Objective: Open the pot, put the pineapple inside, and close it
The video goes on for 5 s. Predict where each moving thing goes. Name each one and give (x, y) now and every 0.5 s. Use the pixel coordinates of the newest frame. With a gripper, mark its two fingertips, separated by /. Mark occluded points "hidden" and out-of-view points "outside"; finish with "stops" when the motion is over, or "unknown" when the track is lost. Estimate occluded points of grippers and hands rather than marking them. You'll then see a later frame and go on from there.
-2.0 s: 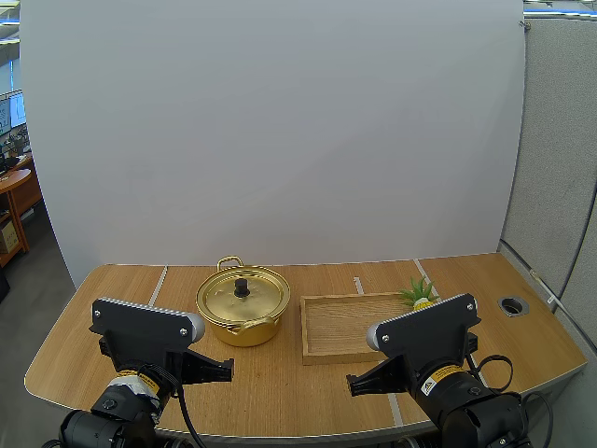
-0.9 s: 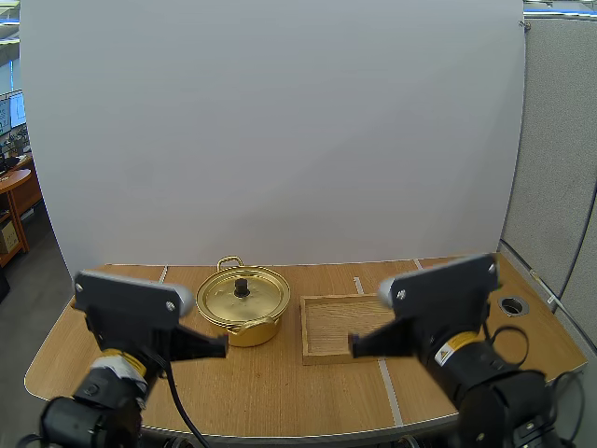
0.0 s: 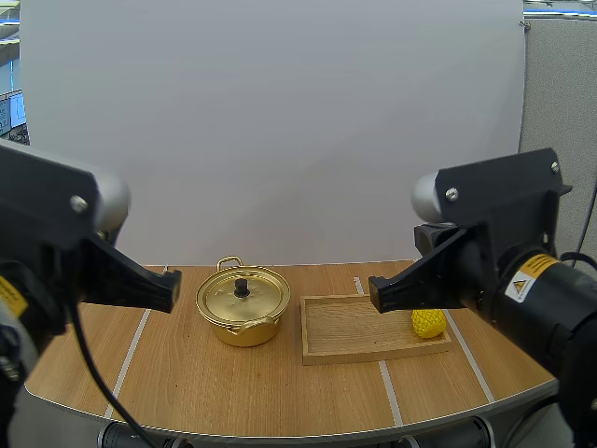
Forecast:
left gripper: (99, 232)/(106, 235) (96, 215)/(106, 218) (148, 206)/(156, 210) (185, 212)/(192, 214) (205, 233)/(218, 235) (204, 258)/(241, 262) (207, 263)/(244, 276) (223, 279)/(256, 291) (226, 273)/(258, 284) (227, 282)/(257, 292) (231, 284)/(253, 291)
right gripper: (422, 236)/(429, 233) (427, 260)/(435, 257) (426, 247)/(433, 245) (415, 269)/(424, 267) (406, 294)/(428, 289) (393, 300)/(443, 289) (387, 301)/(448, 287) stops

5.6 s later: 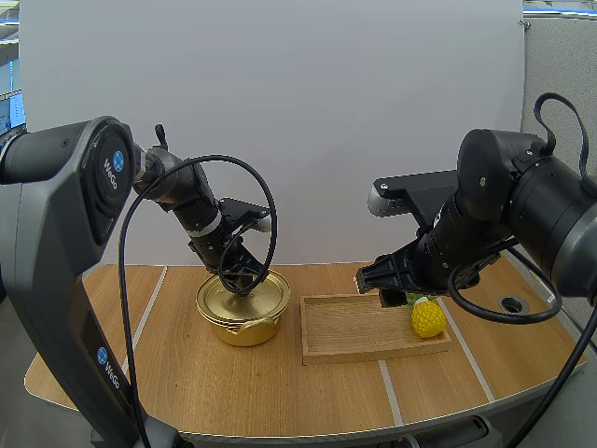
gold pot lid with black knob: (243, 295) (225, 161) (206, 27) hidden hidden hidden hidden hidden hidden hidden hidden
right gripper: (387, 301)/(448, 287) (387, 301)/(448, 287) (387, 301)/(448, 287) (406, 299)/(465, 284) (419, 296)/(475, 282) (425, 297)/(475, 284) (427, 303)/(469, 291) (420, 310)/(461, 298) (416, 319)/(455, 307) (413, 324)/(451, 312) (412, 326)/(447, 313)

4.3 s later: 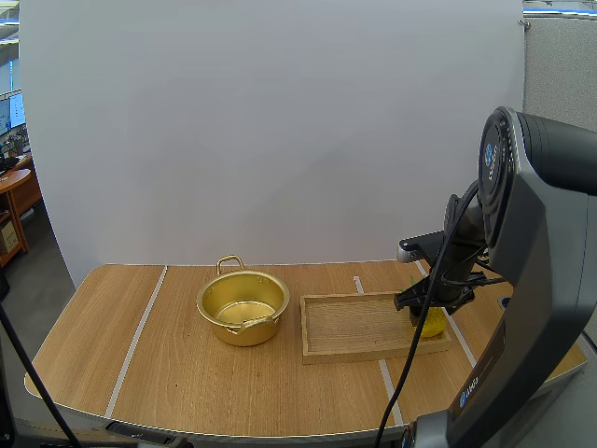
toy pineapple: (425, 311) (425, 311) (420, 303) (400, 267) (299, 255) (243, 267) (244, 287) (245, 302) (245, 307) stops
right gripper: (413, 324)/(452, 312) (412, 325)/(448, 312) (407, 319)/(440, 306) (392, 285)/(423, 271) (296, 277)/(326, 262) (239, 289)/(268, 274) (238, 307)/(267, 292) (238, 320)/(269, 304) (243, 319)/(276, 302) (257, 302)/(290, 281) (272, 284)/(304, 261)

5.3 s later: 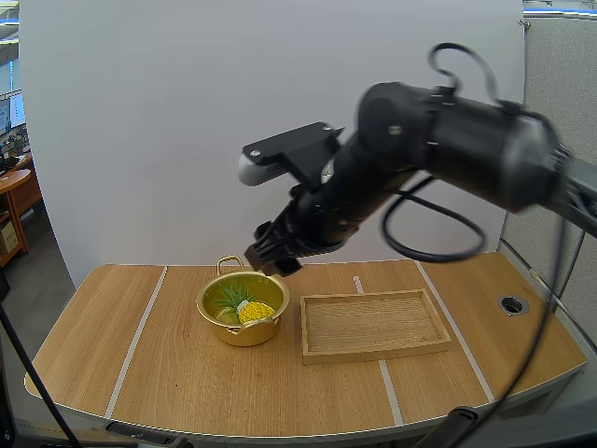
gold pot lid with black knob: hidden hidden hidden hidden hidden hidden hidden hidden (191, 76) (207, 176) (225, 228)
left gripper: outside outside outside outside outside outside outside outside (182, 60)/(199, 66) (198, 162)/(214, 168) (216, 215)/(232, 221)
right gripper: (281, 273)/(312, 248) (327, 266)/(368, 244) (357, 278)/(402, 256) (357, 313)/(401, 292) (368, 323)/(396, 310) (375, 321)/(393, 312) (374, 324)/(392, 314) (374, 329)/(391, 319) (373, 335)/(390, 324) (372, 340)/(390, 329) (372, 340)/(390, 329)

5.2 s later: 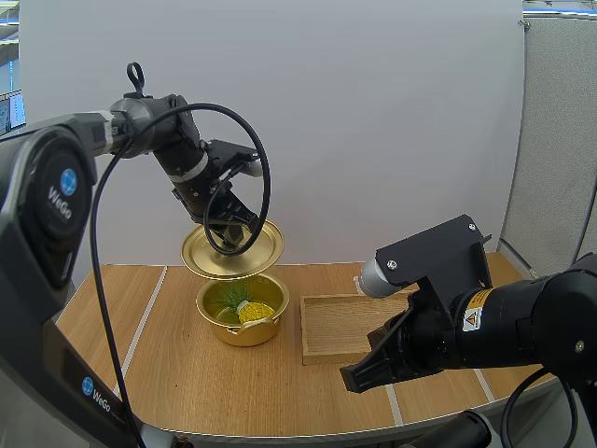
gold pot lid with black knob: (232, 248) (237, 278) (236, 281) (237, 290) (239, 292) stops
left gripper: (224, 236)/(239, 242) (230, 267)/(244, 272) (229, 271)/(243, 276) (231, 280)/(245, 285) (233, 282)/(246, 287) (234, 284)/(247, 289) (231, 285)/(252, 291) (221, 282)/(261, 296) (217, 244)/(258, 258) (195, 192)/(245, 203) (155, 170)/(223, 182)

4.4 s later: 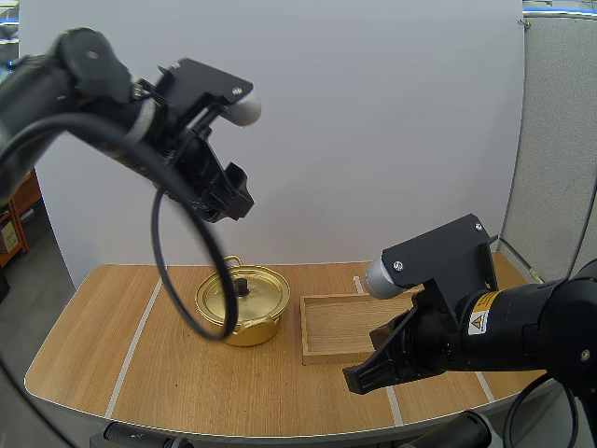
left gripper: (202, 199)/(248, 210) (166, 163)/(232, 177) (113, 194)/(185, 202) (61, 225)/(138, 226) (126, 228)/(142, 232) (152, 241)/(161, 243) (167, 273)/(174, 274) (172, 287)/(178, 288) (171, 310)/(176, 311) stops
right gripper: (374, 338)/(392, 328) (374, 338)/(392, 328) (382, 331)/(399, 322) (390, 325)/(407, 316) (397, 267)/(412, 261) (399, 274)/(410, 270) (409, 301)/(419, 298) (410, 309)/(420, 306) (409, 317)/(418, 315) stops

